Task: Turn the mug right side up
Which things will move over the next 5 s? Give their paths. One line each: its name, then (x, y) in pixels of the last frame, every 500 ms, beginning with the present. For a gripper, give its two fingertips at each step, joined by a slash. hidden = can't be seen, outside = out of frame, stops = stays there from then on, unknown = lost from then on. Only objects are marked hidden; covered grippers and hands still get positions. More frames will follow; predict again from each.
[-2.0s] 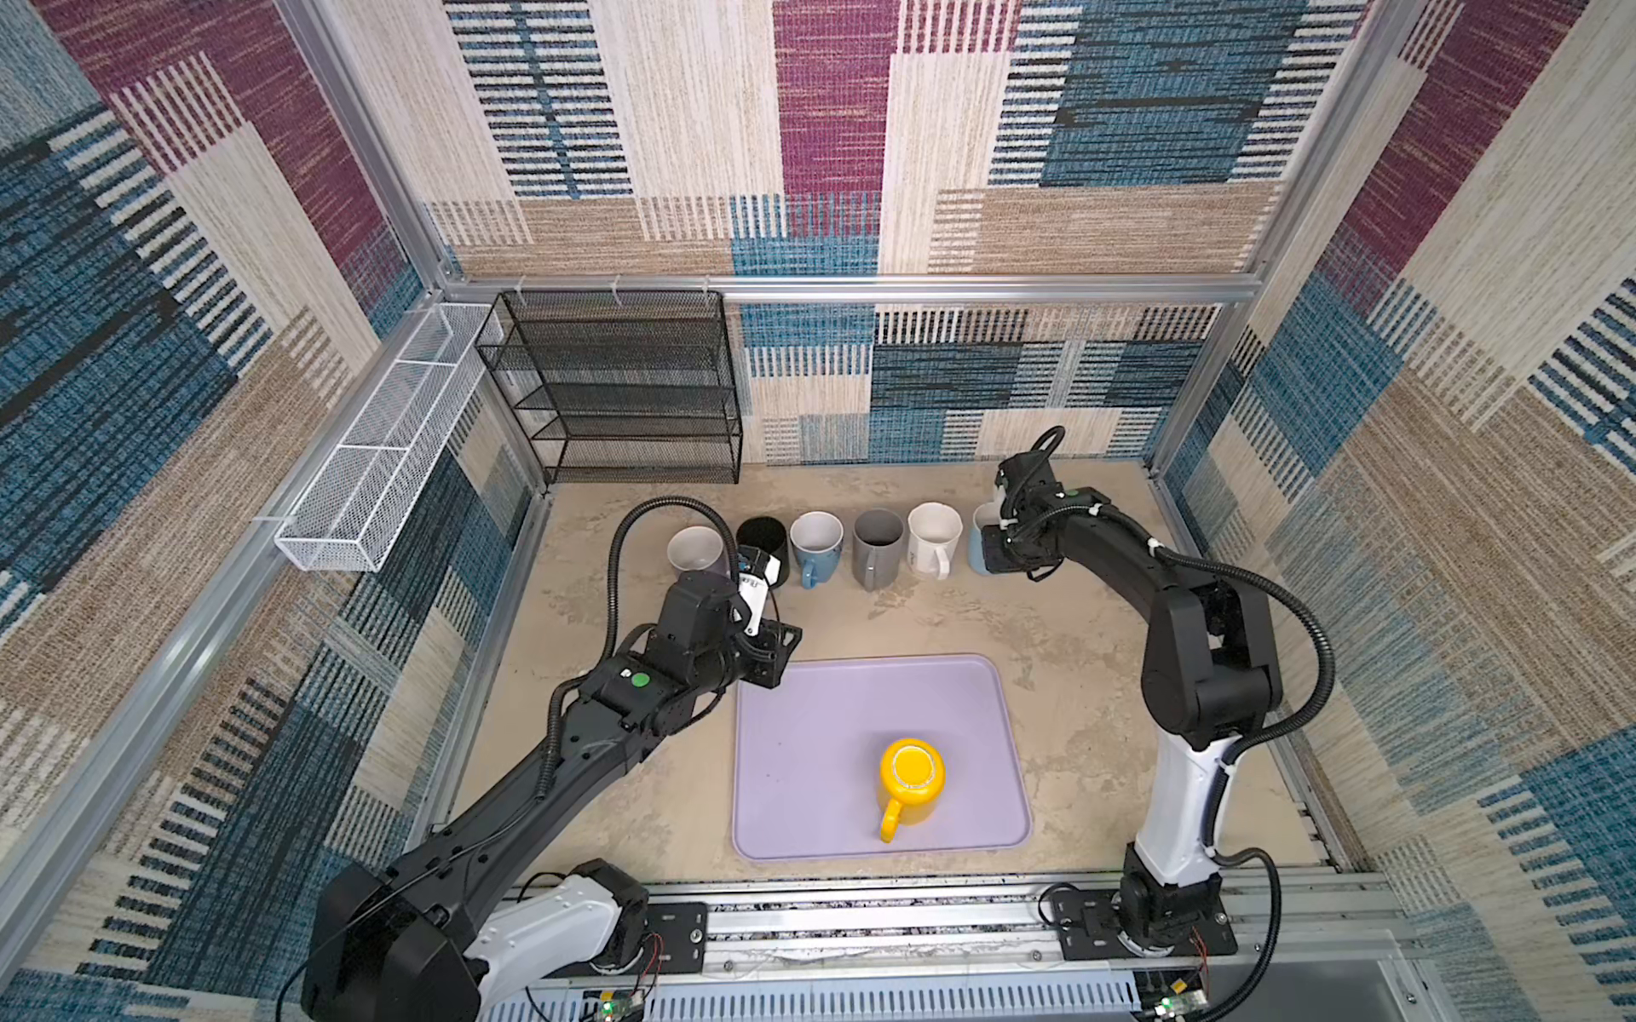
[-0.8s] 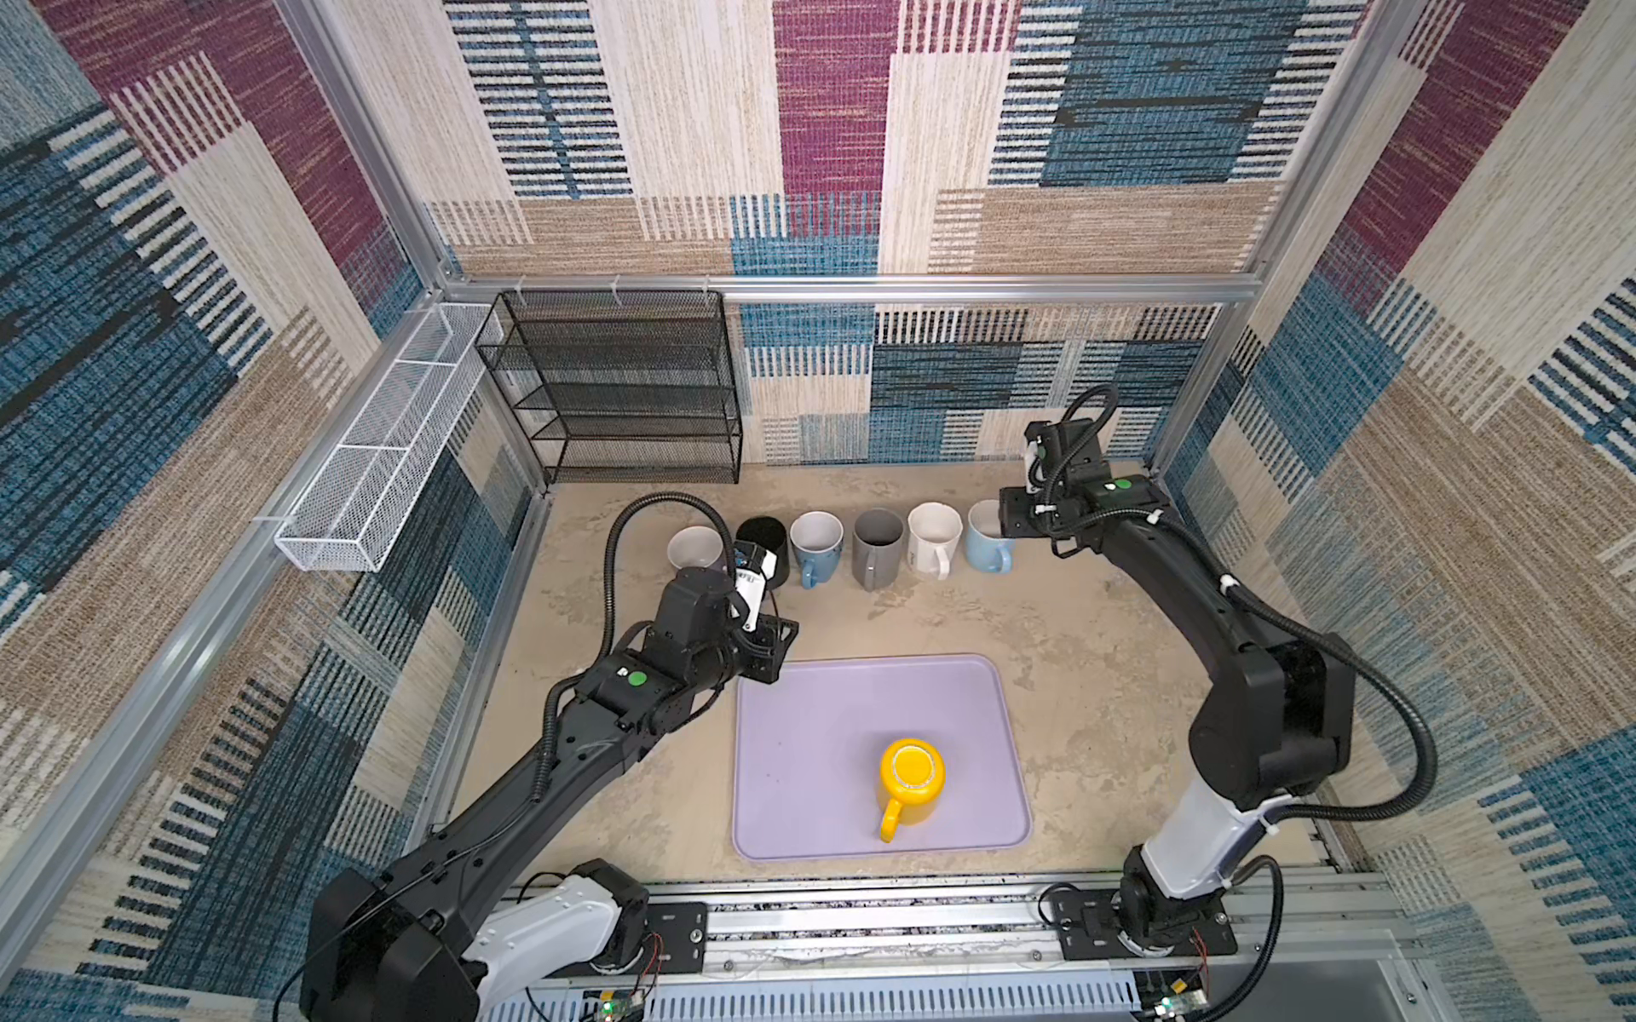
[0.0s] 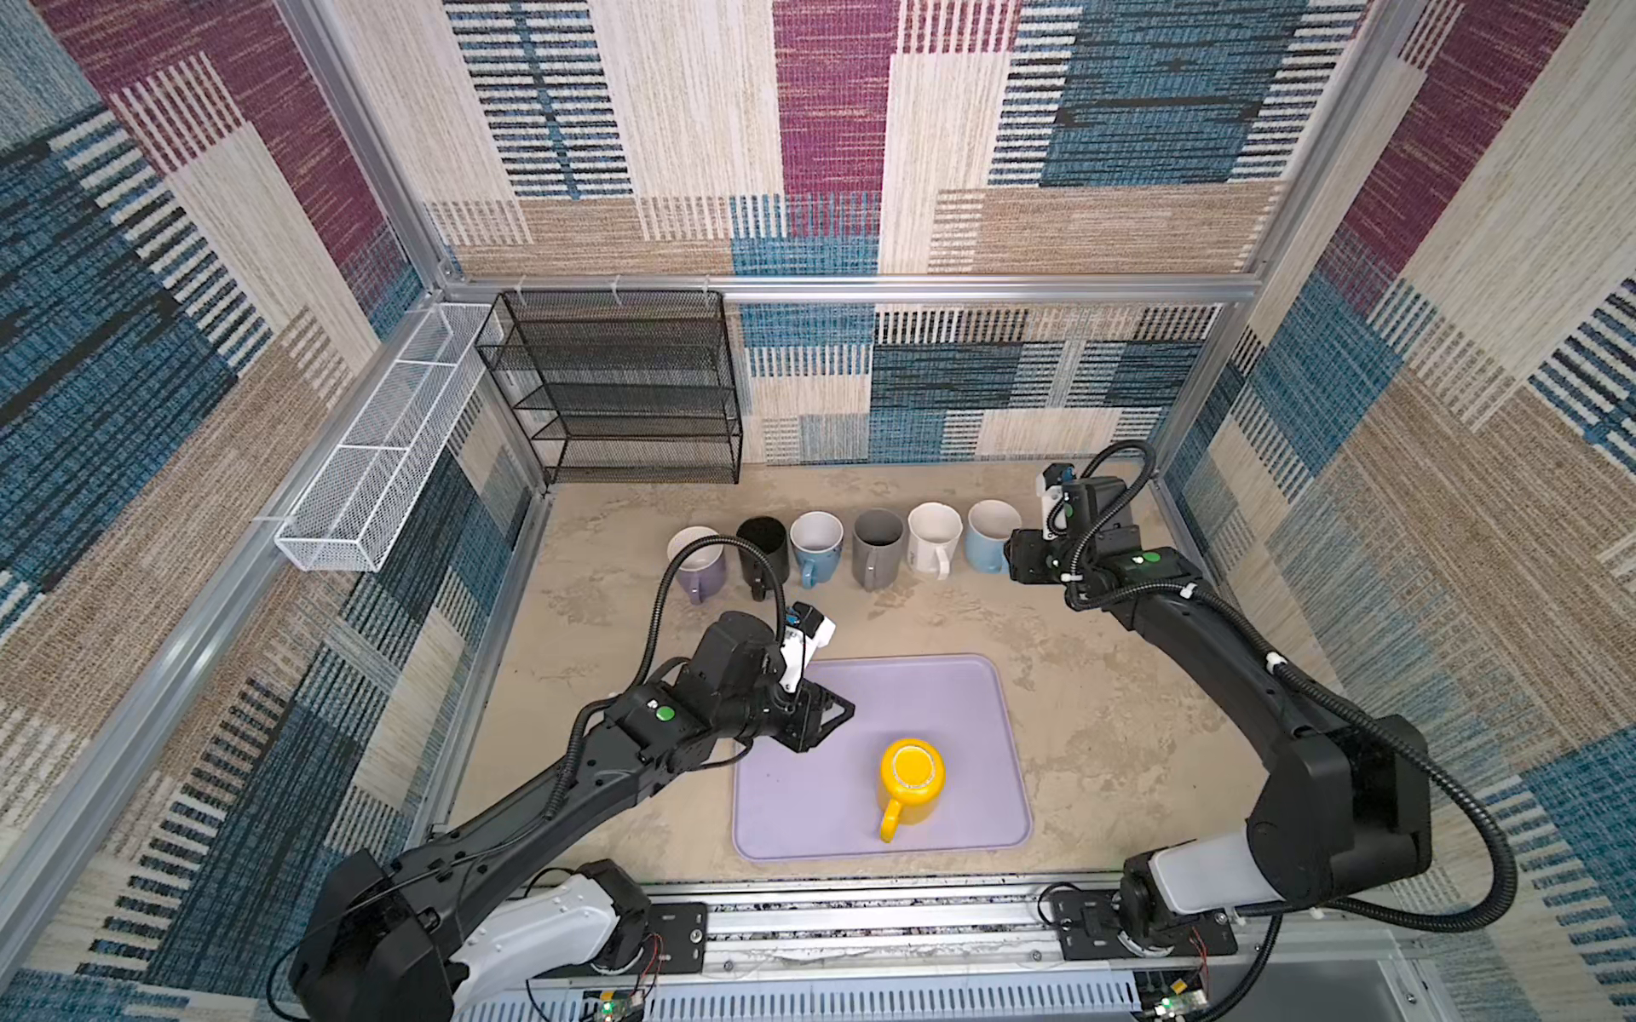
yellow mug: (910, 777) (910, 777) (910, 777) (910, 777) hidden (910, 777) hidden hidden hidden hidden (864, 606)
robot's left gripper: (836, 702)/(853, 711) (850, 780)/(866, 790) (866, 818)/(885, 831) (876, 812)/(897, 824) (885, 813)/(905, 826) (887, 814)/(903, 824) (889, 811)/(901, 820) (893, 810)/(900, 815) (861, 774)/(868, 778) (856, 704)/(863, 705) (853, 655)/(859, 655)
robot's right gripper: (1006, 548)/(1042, 549) (1000, 565)/(1035, 566) (999, 572)/(1033, 574) (1000, 574)/(1035, 575) (1002, 573)/(1037, 574) (1002, 572)/(1037, 574) (1002, 573)/(1037, 574) (1002, 573)/(1037, 575) (1002, 573)/(1037, 575) (997, 589)/(1030, 591) (984, 594)/(1013, 596)

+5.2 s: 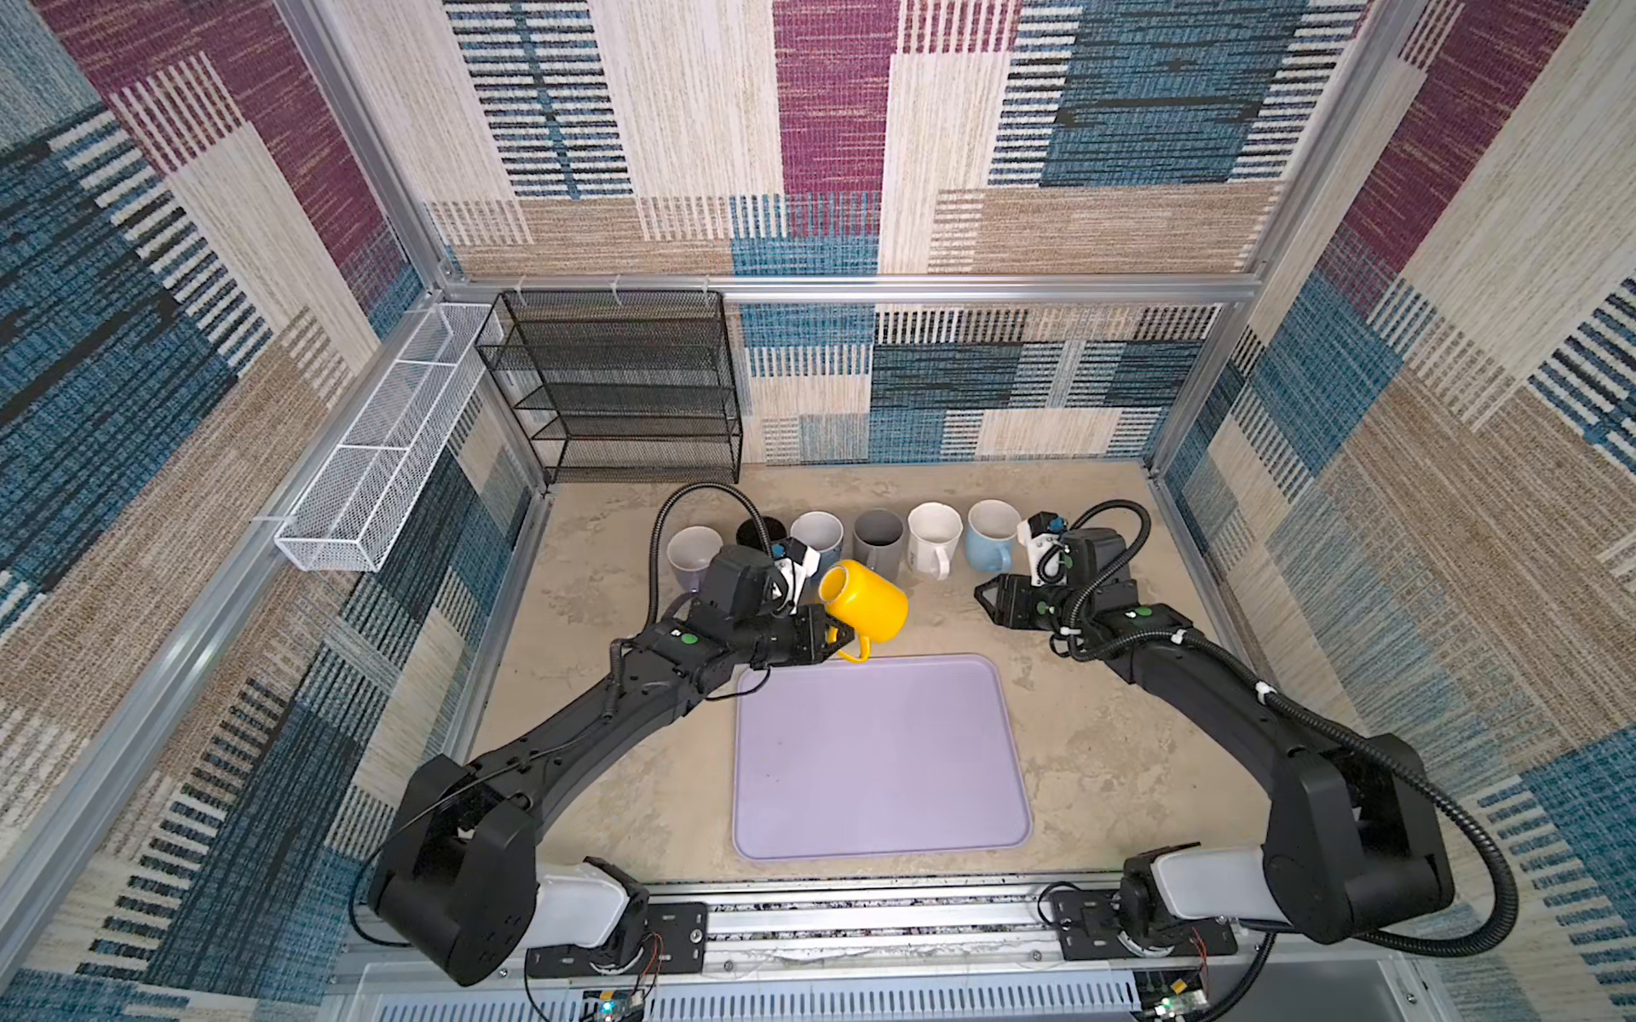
yellow mug: (864, 606) (859, 577) (855, 549) (852, 526) (853, 525) (855, 524) (856, 524) (856, 529) (856, 526) (867, 518) (898, 500)
robot's left gripper: (847, 634)/(853, 633) (822, 593)/(826, 593) (831, 569)/(833, 569) (842, 563)/(843, 564) (848, 568)/(849, 568) (848, 567)/(850, 568) (851, 564)/(853, 566) (852, 568)/(856, 573) (846, 573)/(854, 580) (838, 583)/(849, 585) (827, 589)/(843, 591)
robot's right gripper: (975, 592)/(1003, 595) (950, 575)/(968, 574) (920, 581)/(931, 572) (893, 585)/(901, 569) (865, 585)/(869, 571) (857, 577)/(859, 569) (857, 570)/(858, 568) (860, 574)/(860, 570) (862, 572)/(863, 568) (870, 566)/(873, 563) (896, 541)/(903, 539)

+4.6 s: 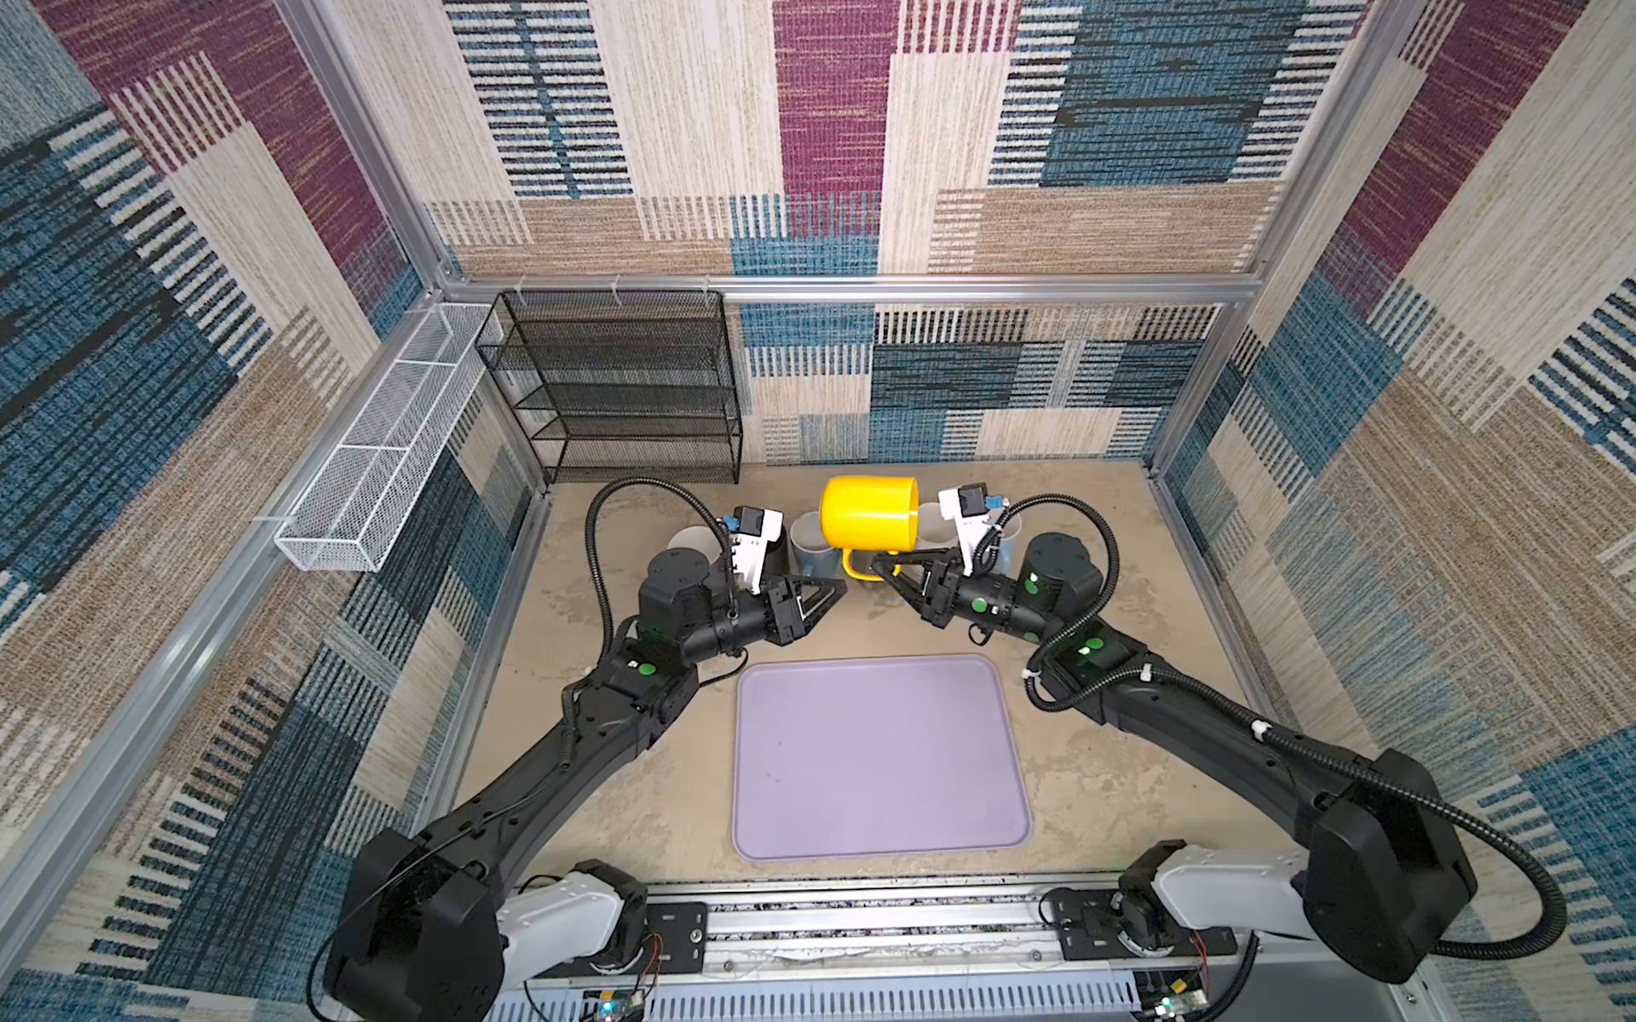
yellow mug: (869, 516) (905, 496) (987, 488) (1035, 478) (1061, 478) (1064, 494) (1057, 512) (1053, 525) (1051, 531) stops
robot's left gripper: (832, 585)/(845, 587) (829, 591)/(846, 594) (845, 606)/(864, 614) (848, 613)/(868, 623) (847, 615)/(866, 625) stops
robot's right gripper: (873, 562)/(877, 559) (907, 536)/(914, 535) (985, 527)/(994, 528) (1038, 516)/(1048, 517) (1065, 515)/(1074, 516) (1065, 527)/(1075, 528) (1061, 541)/(1070, 541) (1058, 548)/(1067, 548) (1058, 555)/(1067, 555) stops

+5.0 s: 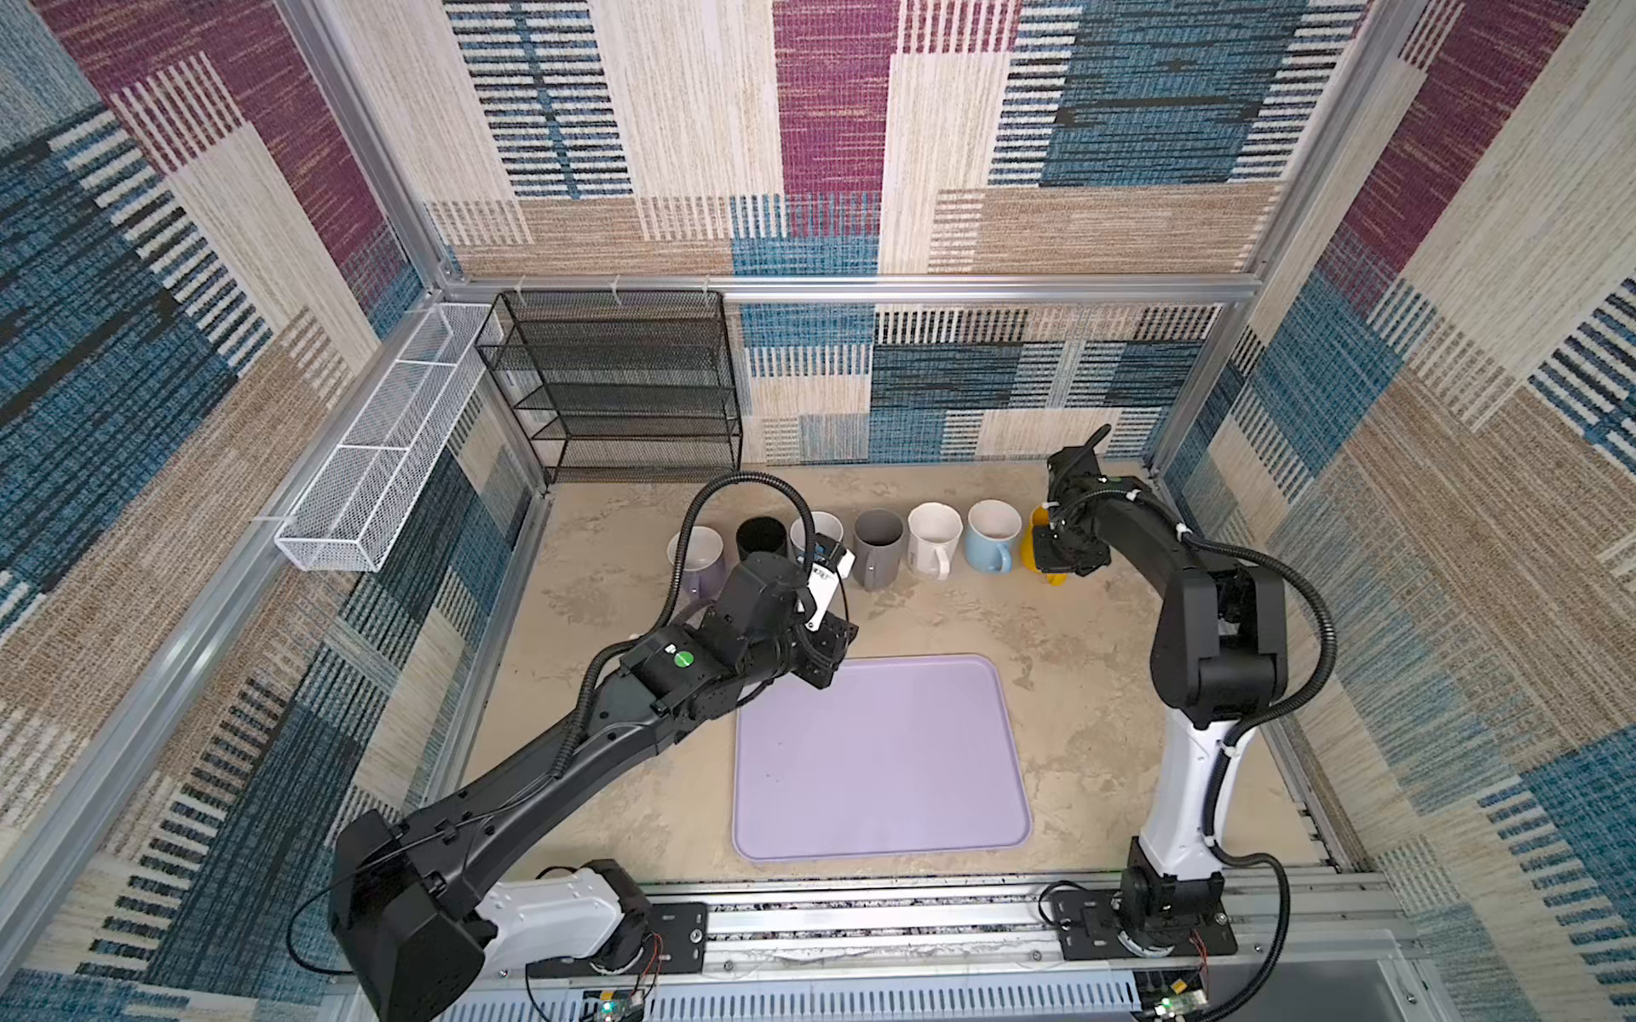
robot's left gripper: (838, 622)/(856, 632) (838, 623)/(856, 633) (831, 620)/(854, 632) (769, 572)/(839, 598) (635, 545)/(716, 551) (583, 595)/(659, 589) (581, 643)/(645, 628) (604, 637)/(664, 628) (608, 616)/(670, 608) stops
robot's right gripper: (1056, 566)/(1065, 565) (1052, 566)/(1070, 566) (1050, 535)/(1093, 535) (1055, 505)/(1123, 510) (1100, 504)/(1177, 516) (1089, 517)/(1162, 531) (1076, 535)/(1145, 546) (1063, 558)/(1131, 563) (1061, 597)/(1130, 597) stops

